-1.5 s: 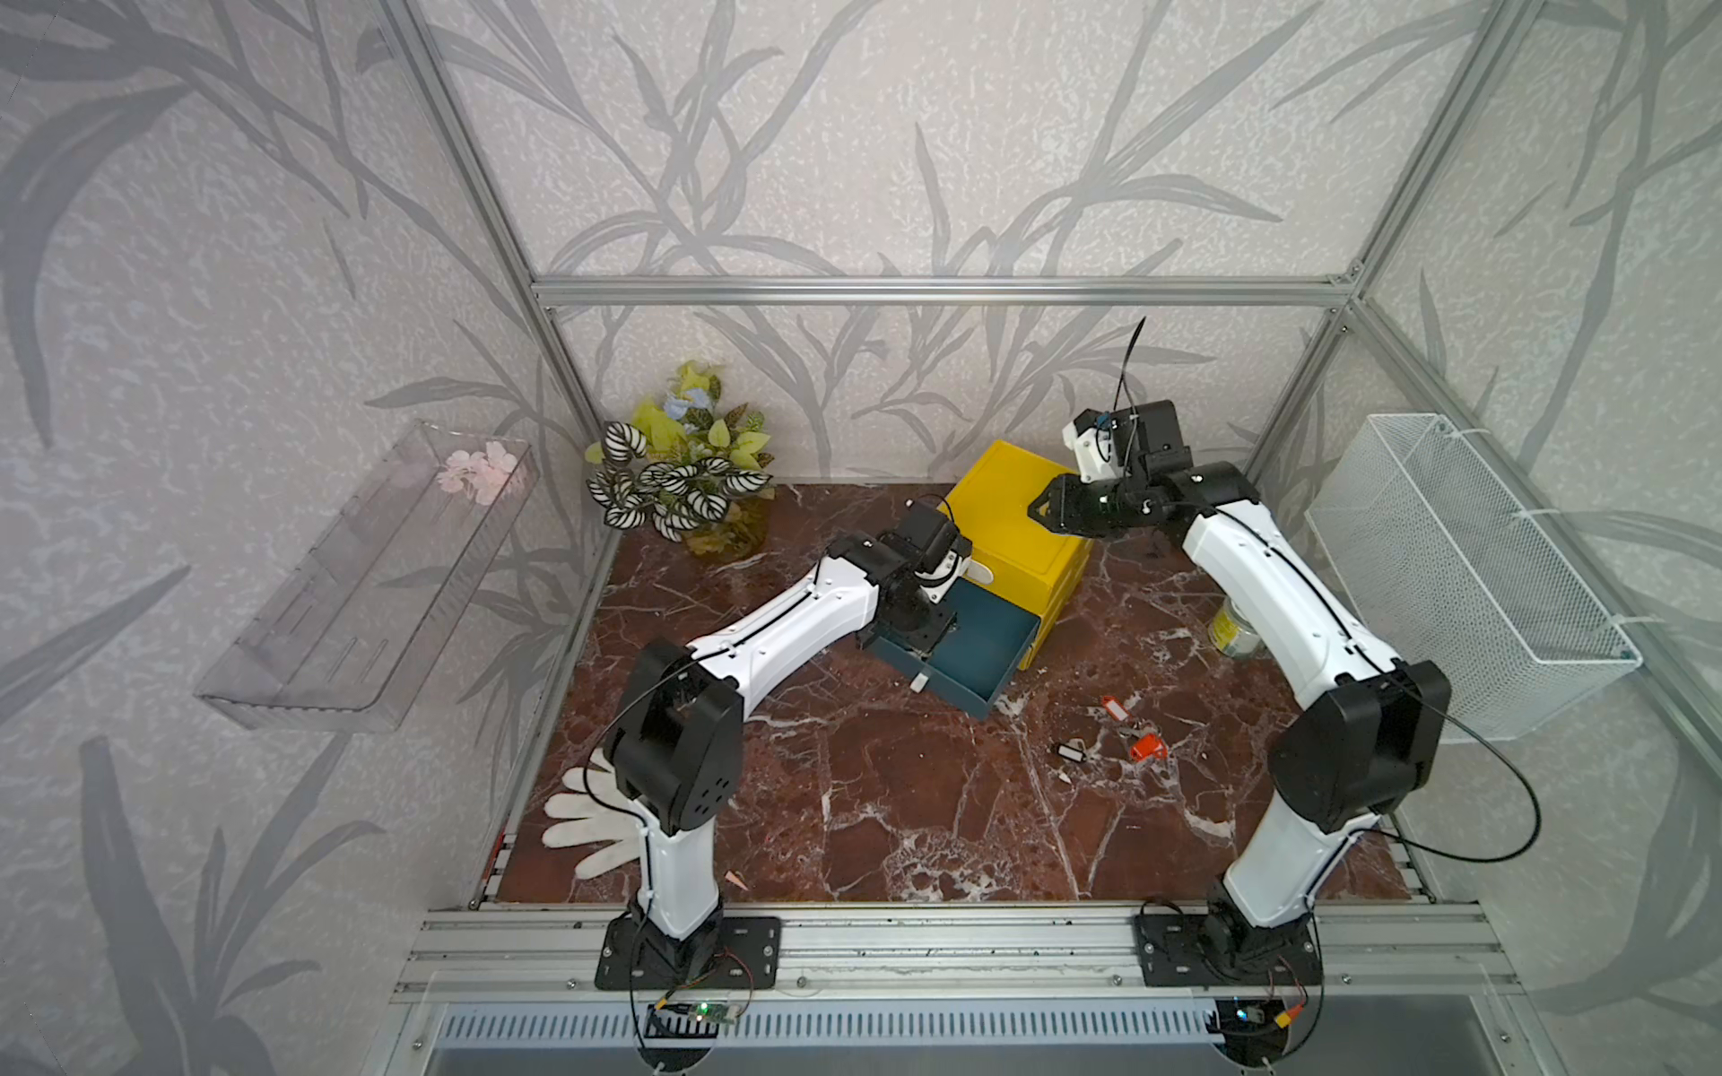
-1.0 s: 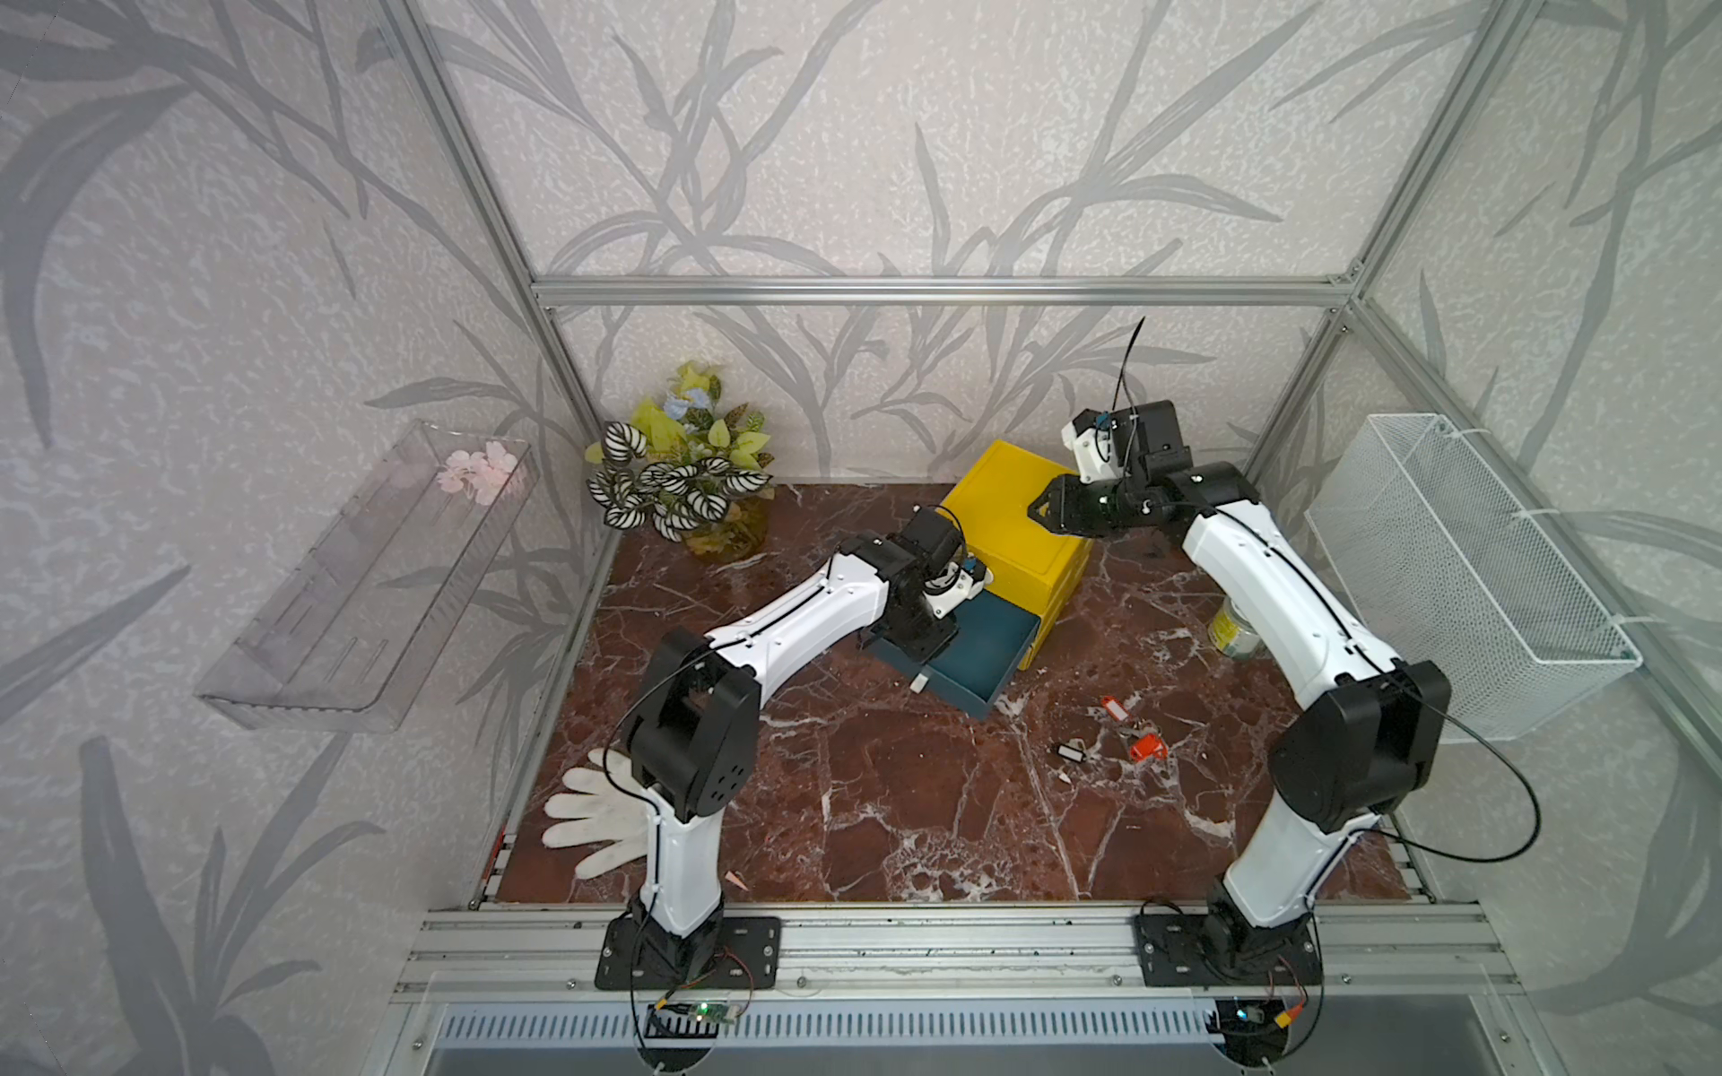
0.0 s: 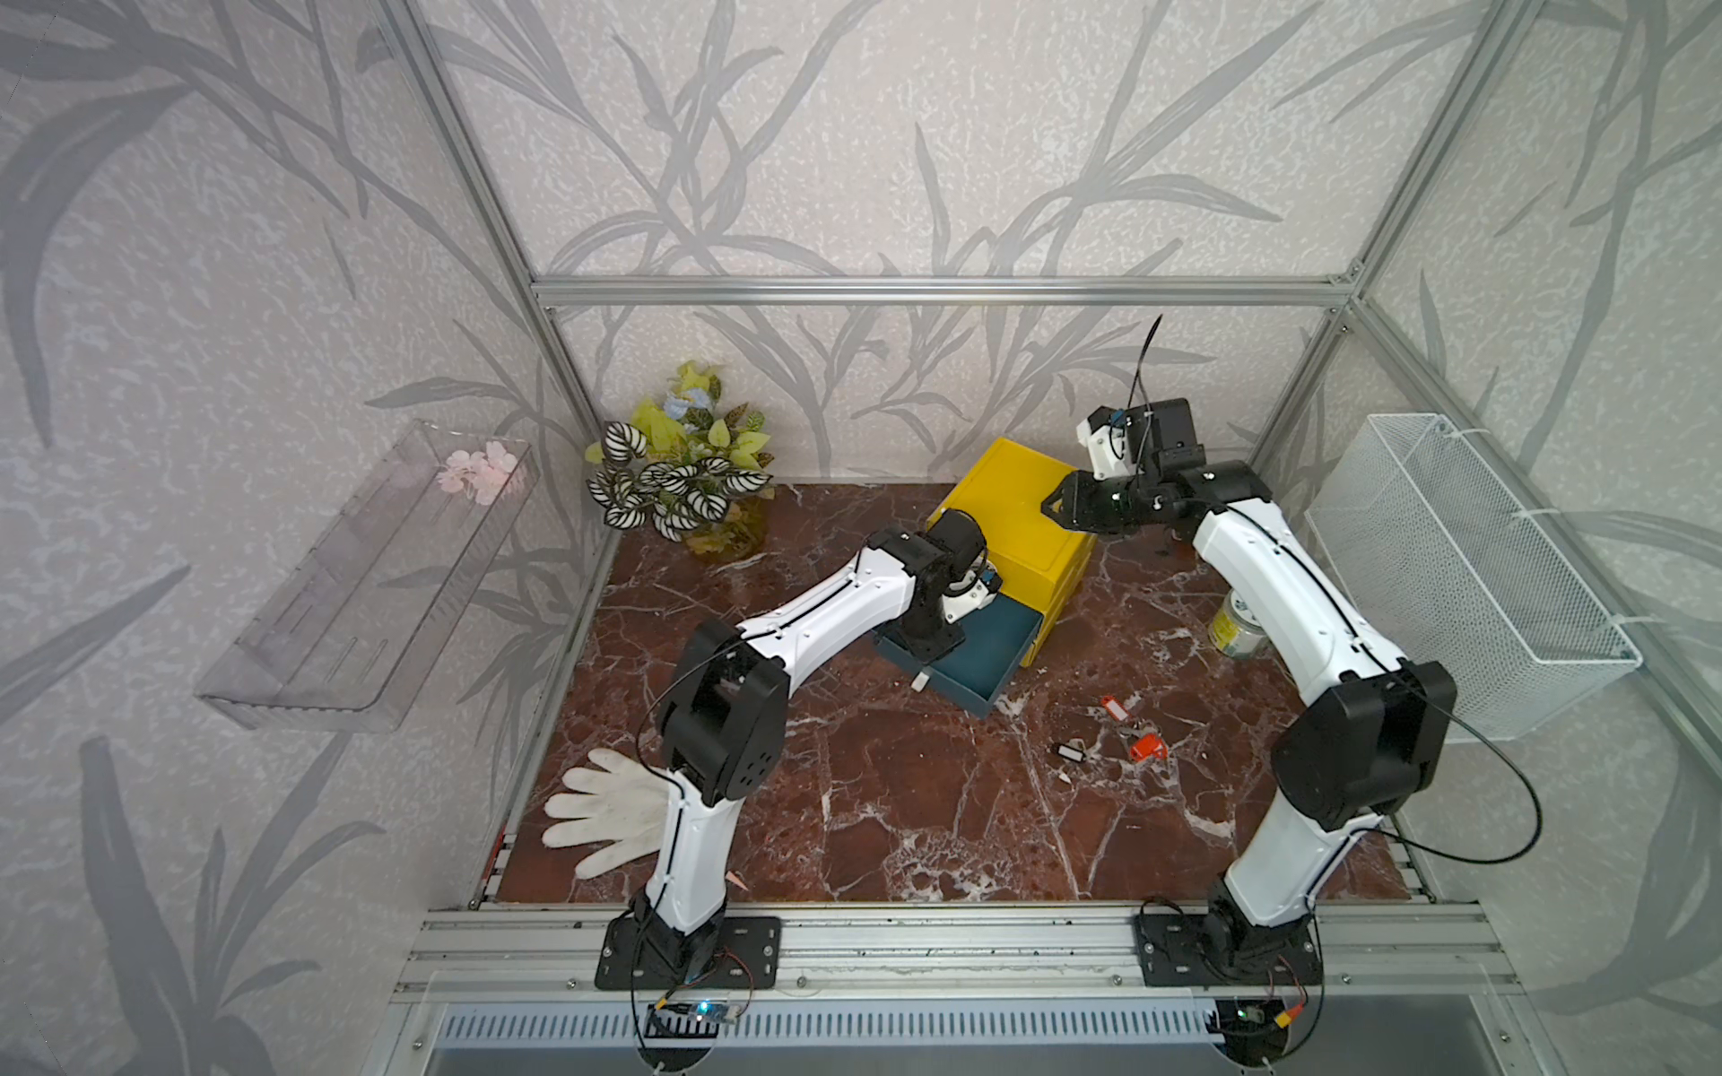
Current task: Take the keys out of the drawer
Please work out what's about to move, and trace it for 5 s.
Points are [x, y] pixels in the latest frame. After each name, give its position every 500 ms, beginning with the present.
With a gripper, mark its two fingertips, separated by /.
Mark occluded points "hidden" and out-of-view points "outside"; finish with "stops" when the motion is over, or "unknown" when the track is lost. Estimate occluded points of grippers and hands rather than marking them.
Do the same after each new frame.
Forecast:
robot's left gripper: [922, 640]/[931, 652] [920, 642]/[930, 654] [918, 640]/[928, 652] [921, 629]/[933, 642] [917, 597]/[932, 605] [819, 582]/[830, 579] [853, 591]/[861, 587] stops
robot's right gripper: [1044, 507]/[1061, 510] [1043, 507]/[1060, 511] [1043, 507]/[1060, 511] [1042, 507]/[1059, 511] [1031, 509]/[1048, 509] [925, 575]/[935, 563] [922, 629]/[932, 616] [920, 644]/[929, 630] [919, 658]/[930, 640] [913, 639]/[920, 625] [923, 624]/[928, 616]

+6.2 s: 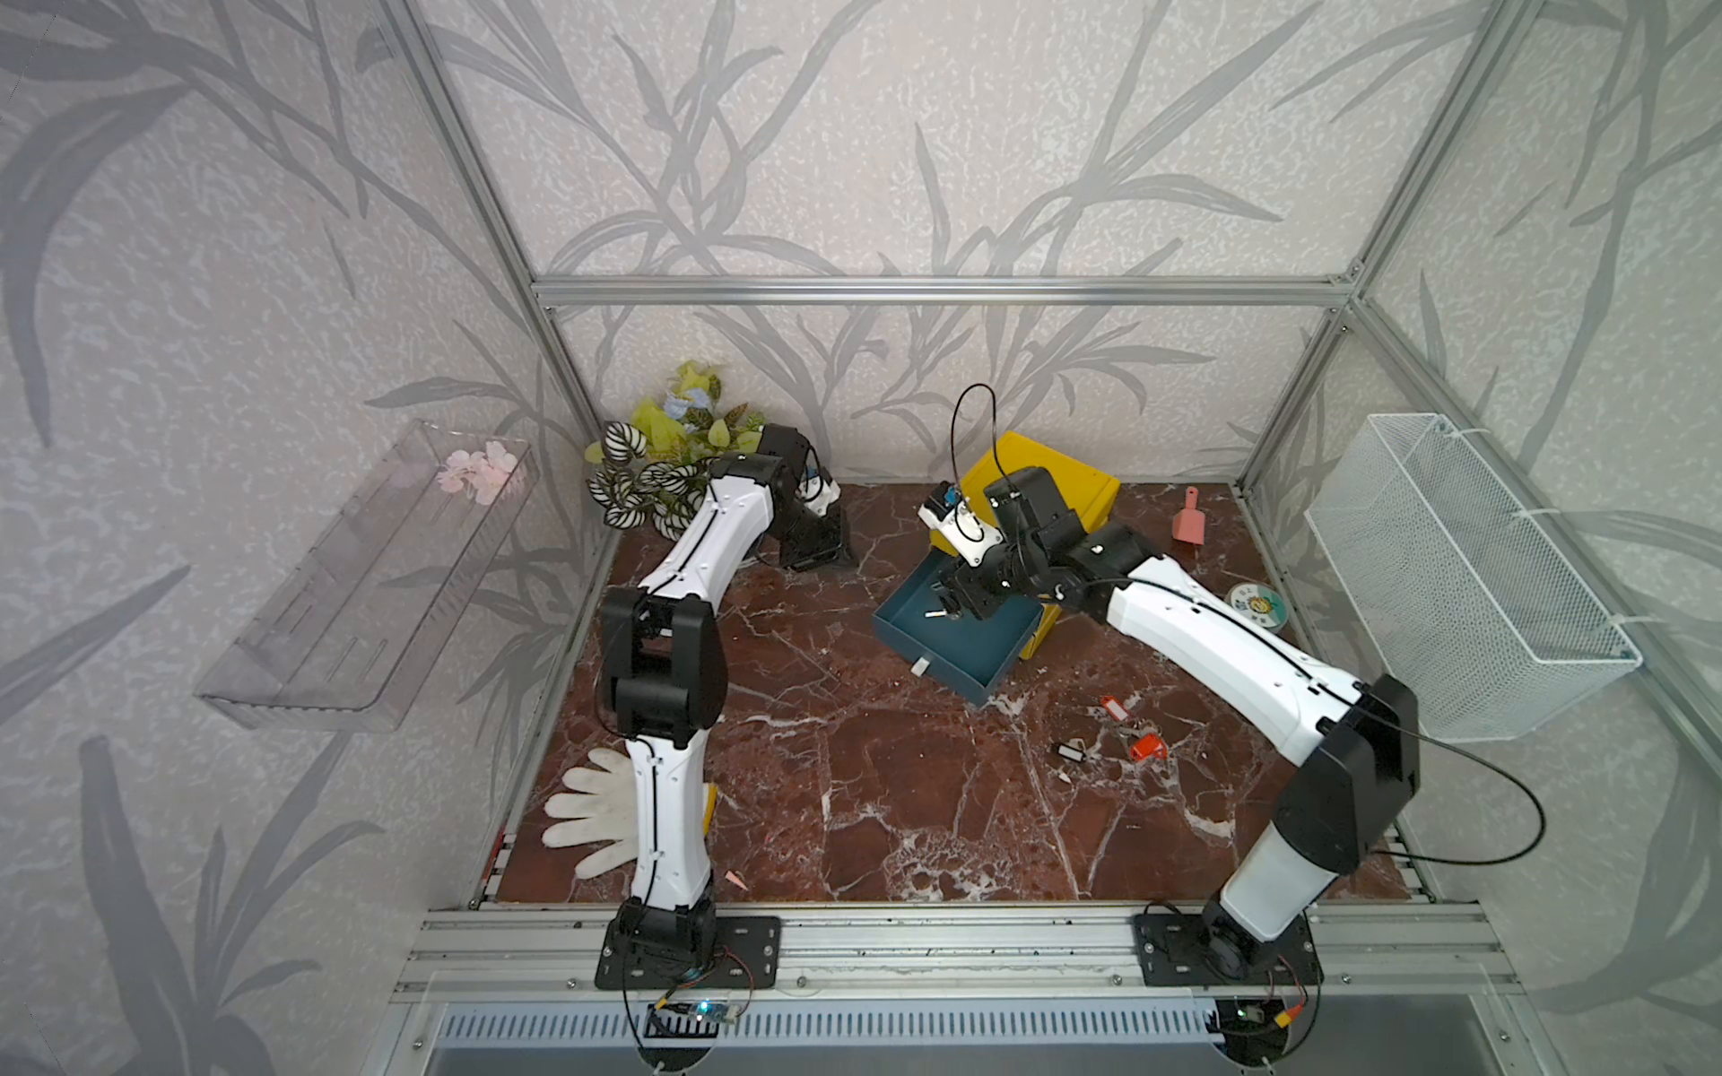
key with black and white tag: [950, 594] [989, 649] [1025, 713] [1047, 751] stops
robot's left gripper: [849, 566]/[857, 564] [863, 513]/[872, 513] [876, 514]/[886, 514] [875, 511]/[885, 511] [877, 487]/[885, 481] stops
robot's right gripper: [943, 578]/[950, 571] [1014, 653]/[1023, 648] [1058, 747]/[1059, 747] [1013, 632]/[1030, 630] [940, 600]/[956, 593] [943, 612]/[956, 603] [951, 616]/[962, 608] [952, 616]/[962, 610] [954, 612]/[955, 611] [947, 603]/[948, 602] [957, 570]/[958, 569]

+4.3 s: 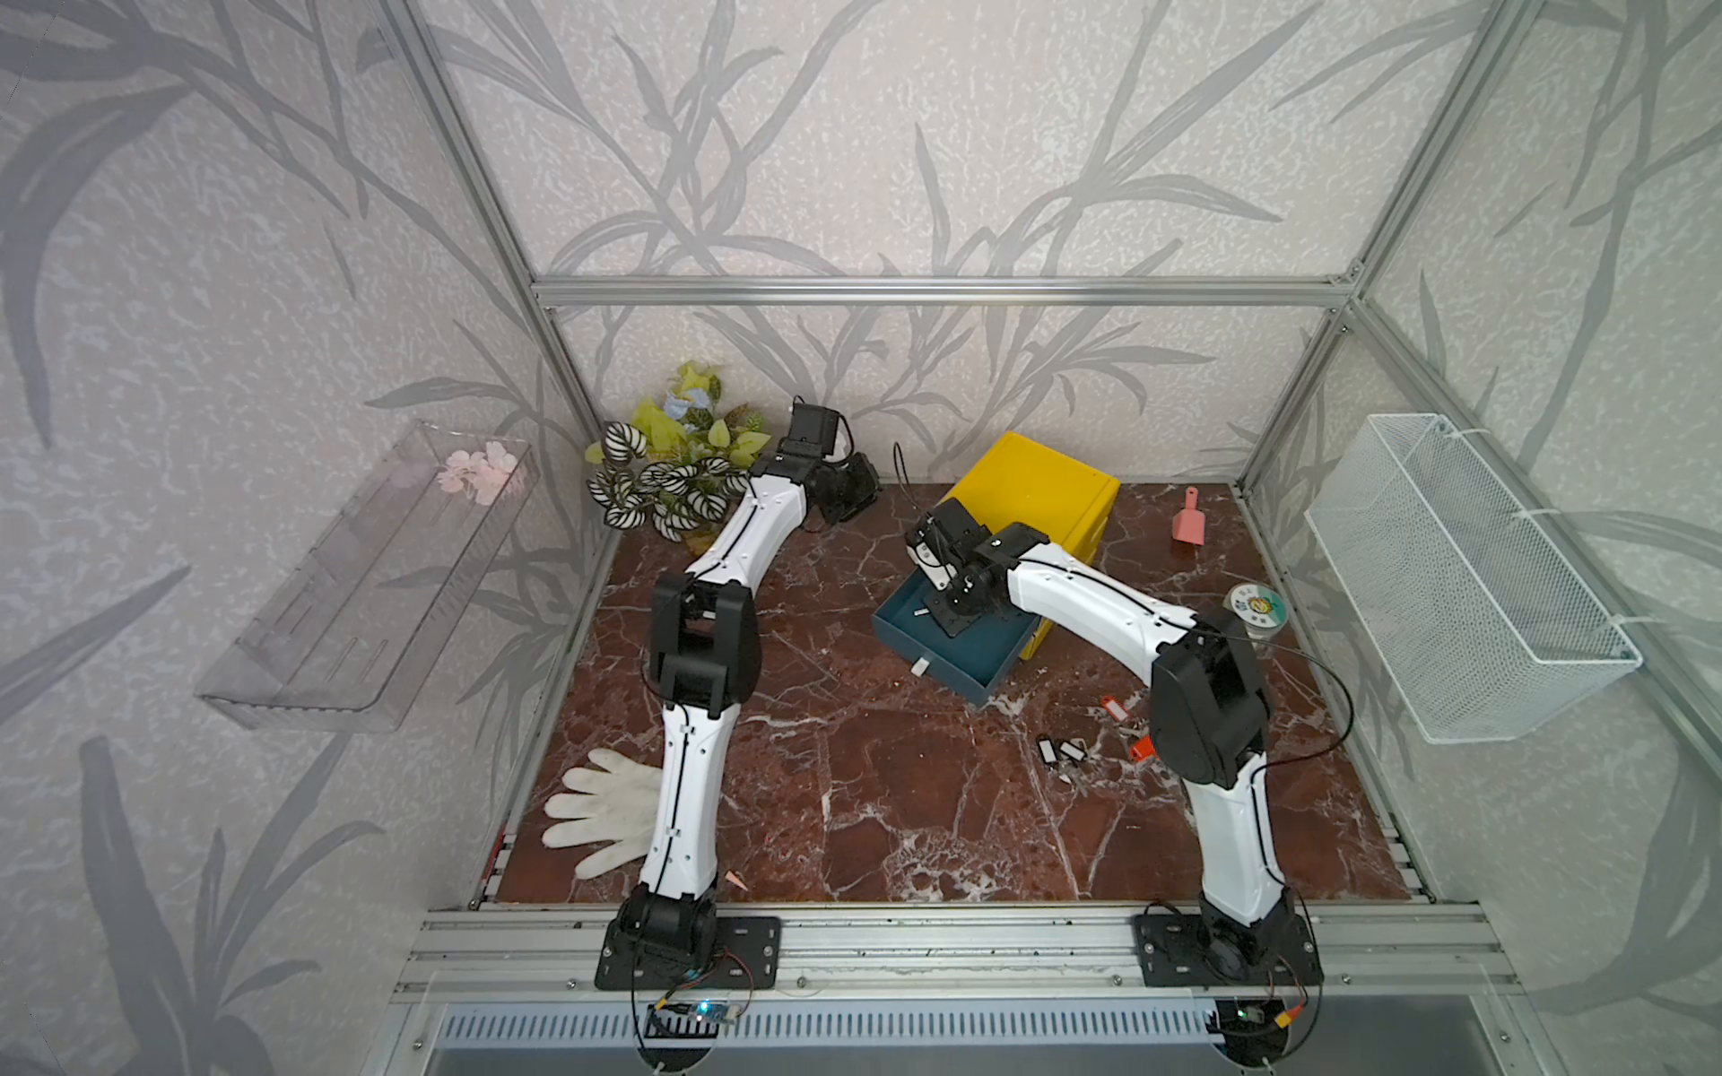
teal drawer: [958, 627] [958, 627] [958, 627] [958, 627] [958, 627] [958, 627] [974, 610] [995, 588] stops
key with black tag: [934, 608] [942, 611] [997, 609] [1047, 721] [1048, 758] stops
robot's left gripper: [879, 498]/[887, 492] [880, 507]/[889, 501] [867, 490]/[876, 485] [851, 560]/[860, 557] [856, 601]/[867, 599] [877, 665]/[885, 665] [905, 639]/[913, 640] [964, 566]/[975, 568] [928, 625]/[954, 637] [943, 614]/[970, 626] [971, 626]/[1000, 638]
robot's right gripper: [952, 609]/[954, 608] [948, 597]/[949, 596] [1001, 583]/[1003, 582] [1073, 740]/[1075, 740] [1047, 750]/[1080, 754] [1065, 498]/[1099, 510] [1074, 496]/[1108, 513] [1063, 510]/[1095, 524] [1068, 516]/[1101, 526] [1068, 519]/[1103, 527] [1066, 532]/[1099, 540]

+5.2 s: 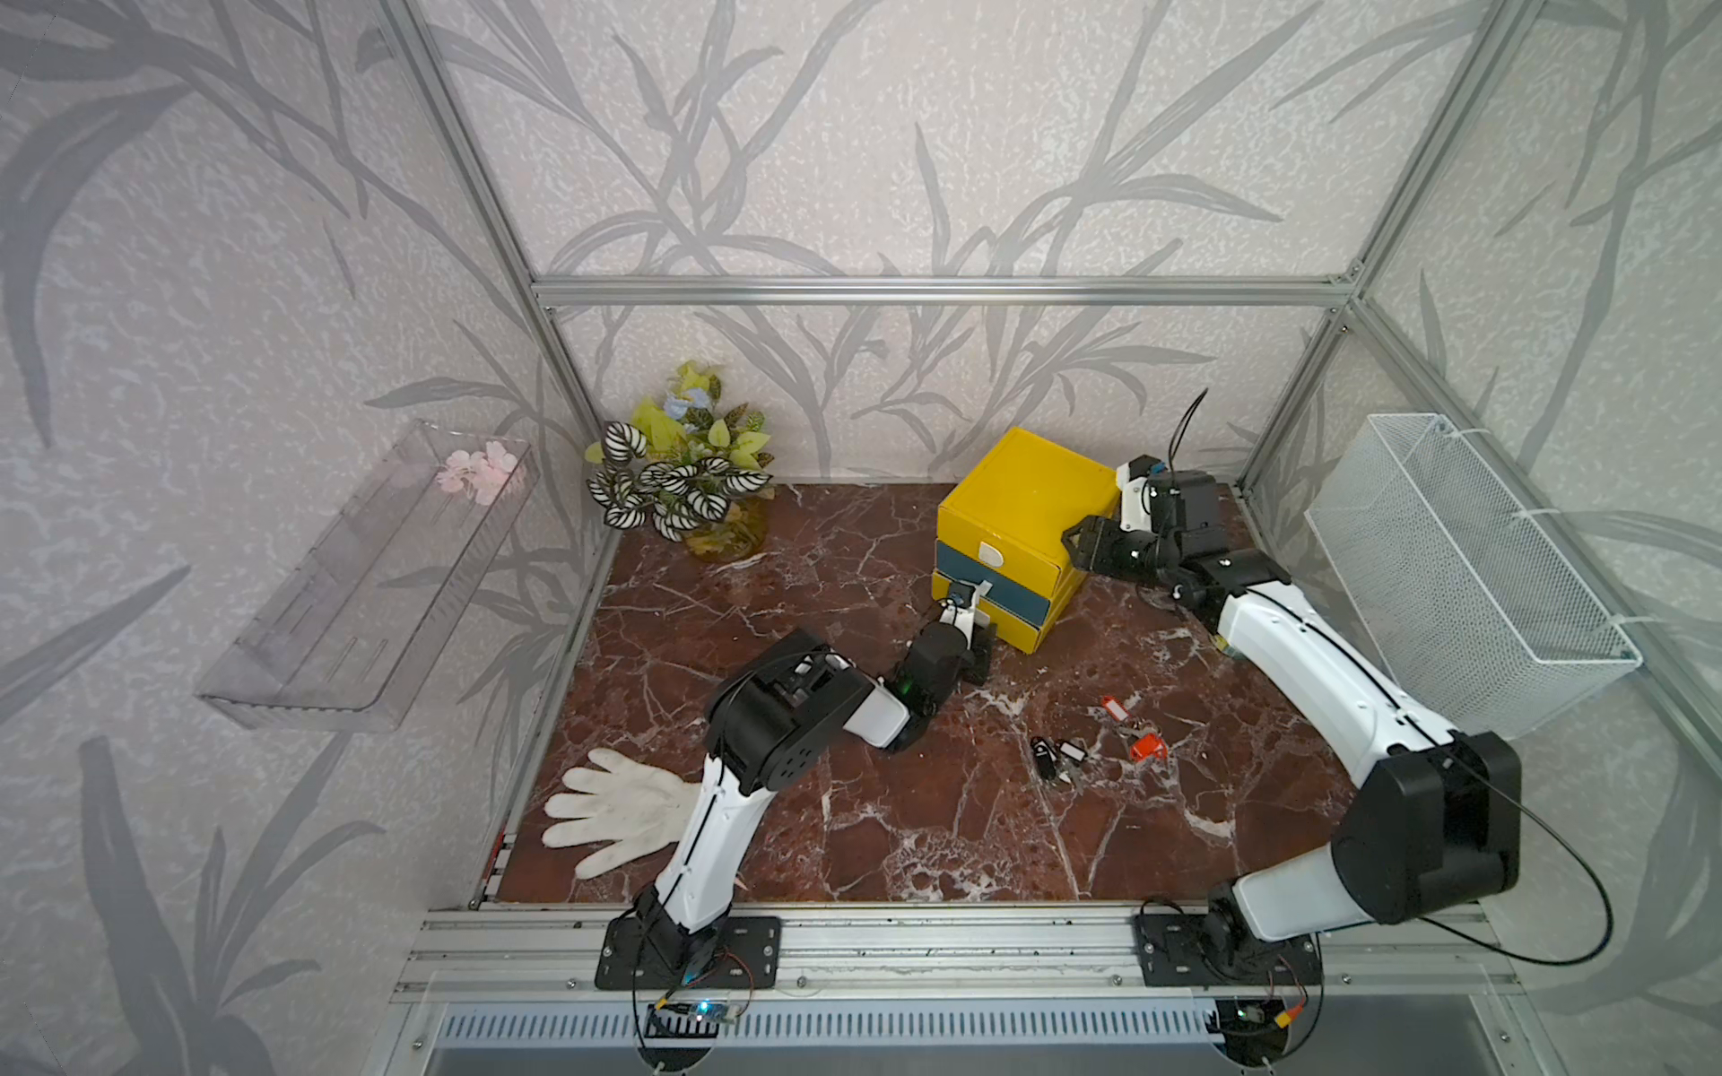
robot's left gripper: [963, 618]/[993, 628] [960, 612]/[989, 620] [967, 613]/[988, 619] [932, 644]/[959, 652] [938, 611]/[955, 599] [963, 609]/[967, 588] [968, 628]/[972, 607] [977, 626]/[982, 606] [982, 622]/[989, 604] [972, 625]/[977, 613] [949, 646]/[953, 635]

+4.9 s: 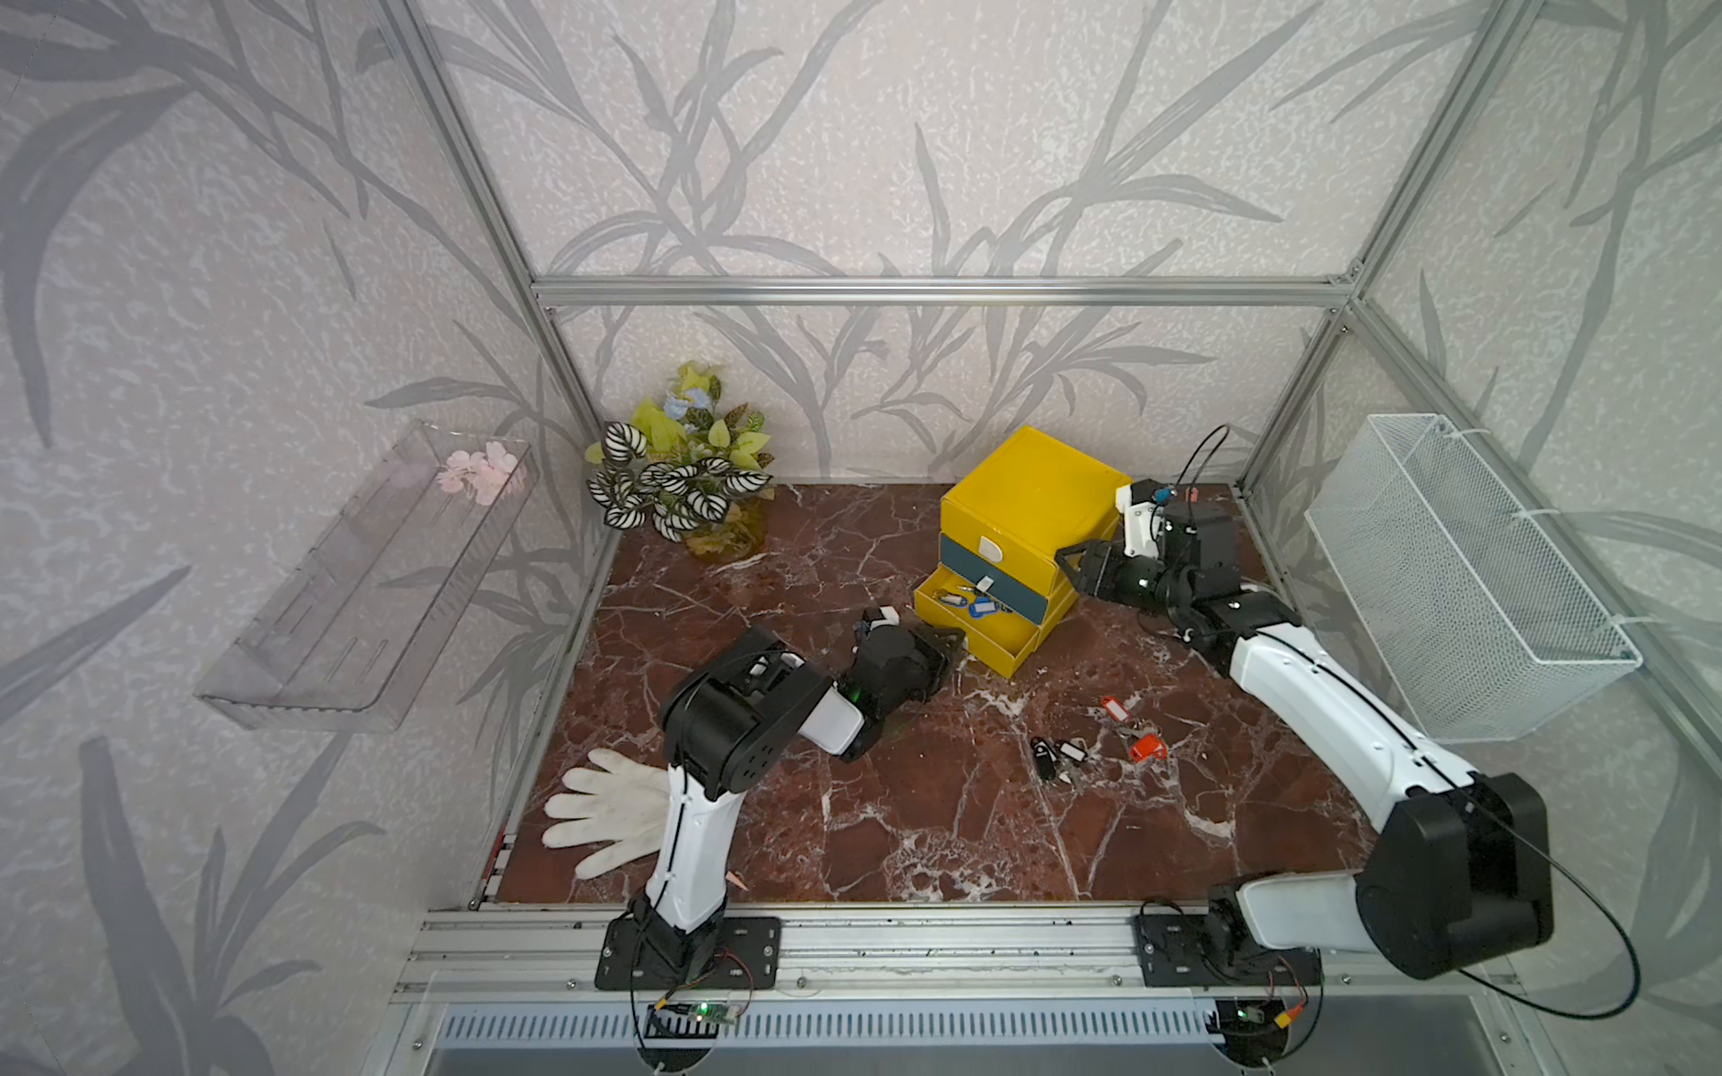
yellow drawer: [990, 616] [985, 621] [987, 621] [988, 621] [989, 624] [987, 632] [974, 643] [954, 640] stops
key with blue and white tag: [985, 608] [982, 613] [982, 613] hidden hidden hidden [961, 640] [940, 643] stops
key with blue tag: [979, 600] [977, 603] [977, 605] hidden hidden hidden hidden [928, 638] stops
robot's left gripper: [954, 643]/[958, 632] [931, 625]/[940, 611] [970, 598]/[986, 592] [977, 622]/[994, 621] [962, 624]/[980, 625] [946, 630]/[961, 632] [917, 646]/[933, 648] [889, 615]/[914, 617] [835, 590]/[850, 580] [826, 578]/[841, 567] [823, 581]/[839, 570]
robot's right gripper: [1056, 557]/[1079, 563] [1054, 557]/[1077, 564] [1050, 575]/[1074, 581] [1055, 576]/[1079, 582] [1056, 577]/[1081, 582] [1059, 579]/[1086, 582] [1061, 564]/[1087, 566] [1007, 565]/[1032, 557] [916, 617]/[933, 599] [933, 636]/[945, 620] [951, 643]/[963, 627]

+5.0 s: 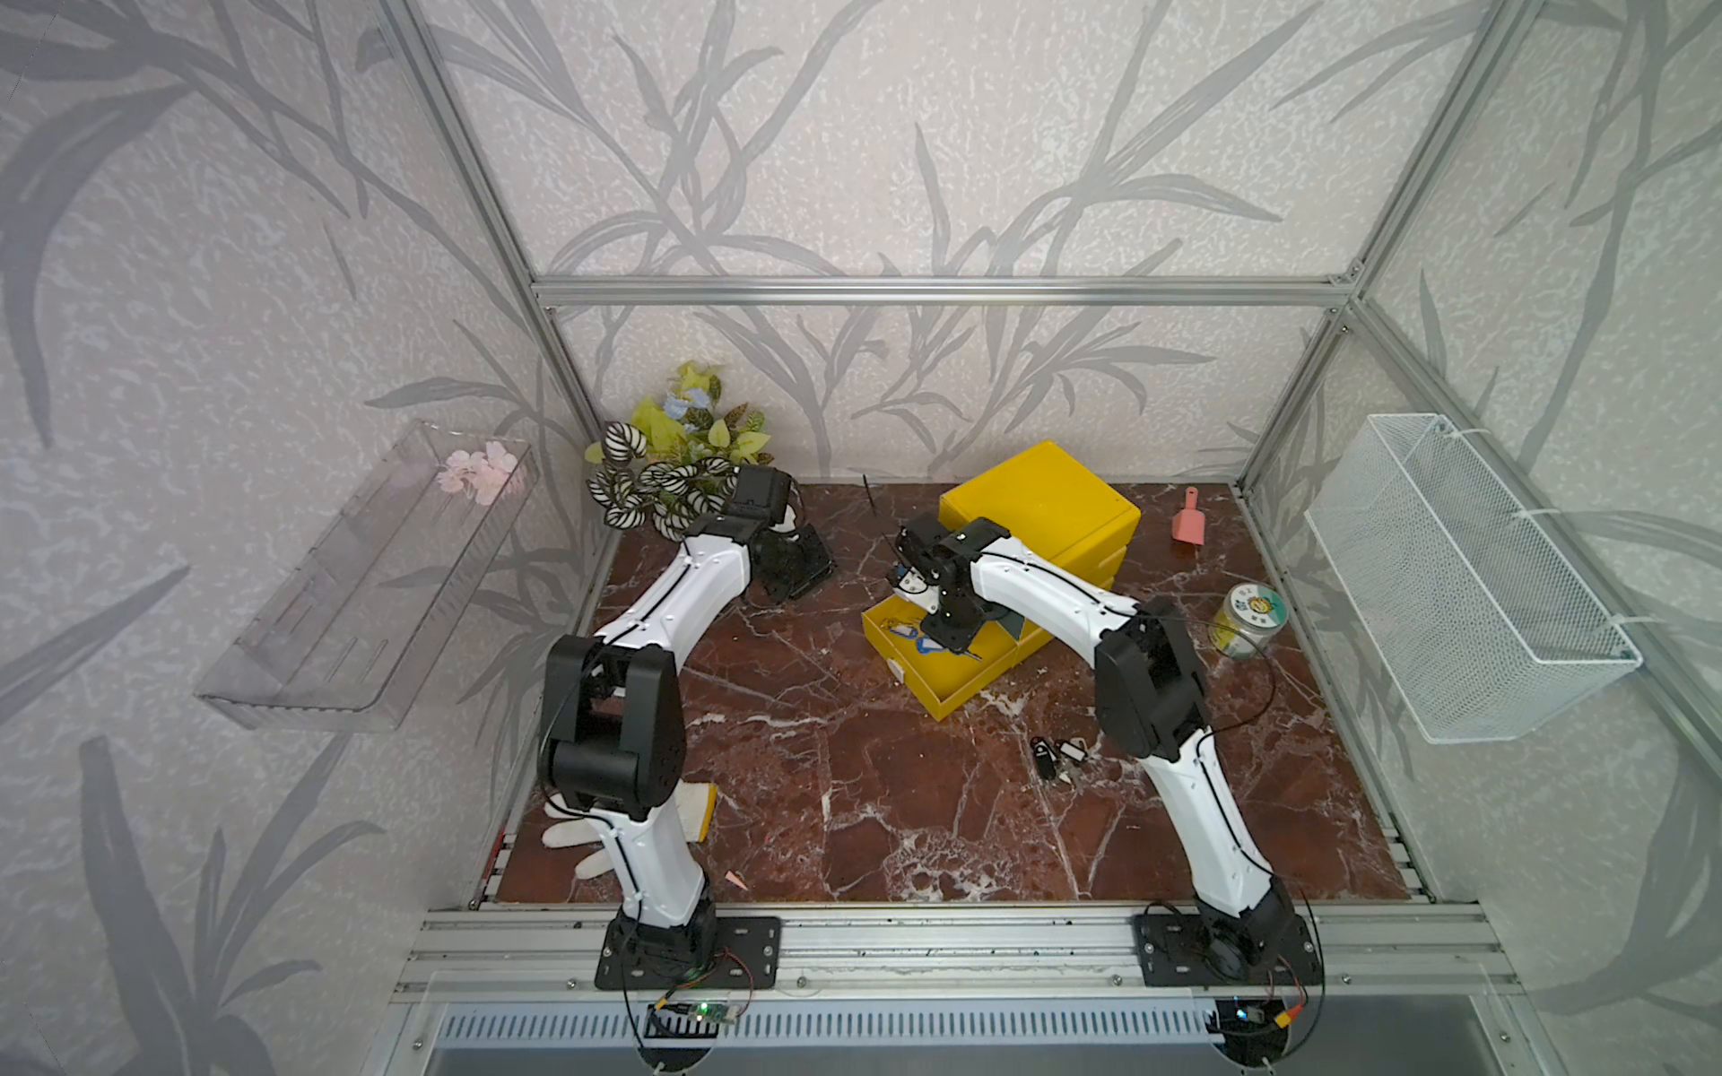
key with blue and white tag: [939, 643] [937, 642] [934, 640] [982, 692] [970, 751] [948, 752] stops
key with blue tag: [928, 638] [928, 638] [928, 638] [928, 638] [928, 638] [928, 638] hidden [928, 638] [928, 638] [933, 650] [950, 696]
robot's left gripper: [824, 581]/[839, 570] [826, 593]/[841, 582] [828, 573]/[844, 563] [866, 564]/[881, 560] [878, 570]/[894, 568] [874, 582]/[890, 579] [856, 571]/[870, 564] [856, 584]/[869, 576] stops
robot's right gripper: [951, 644]/[963, 628] [947, 648]/[952, 641] [952, 628]/[953, 627] [1036, 754]/[1037, 753] [993, 768]/[994, 766] [970, 734]/[981, 721] [907, 627]/[920, 619] [934, 620]/[945, 611] [934, 630]/[943, 622] [938, 630]/[938, 629] [942, 612]/[943, 611]

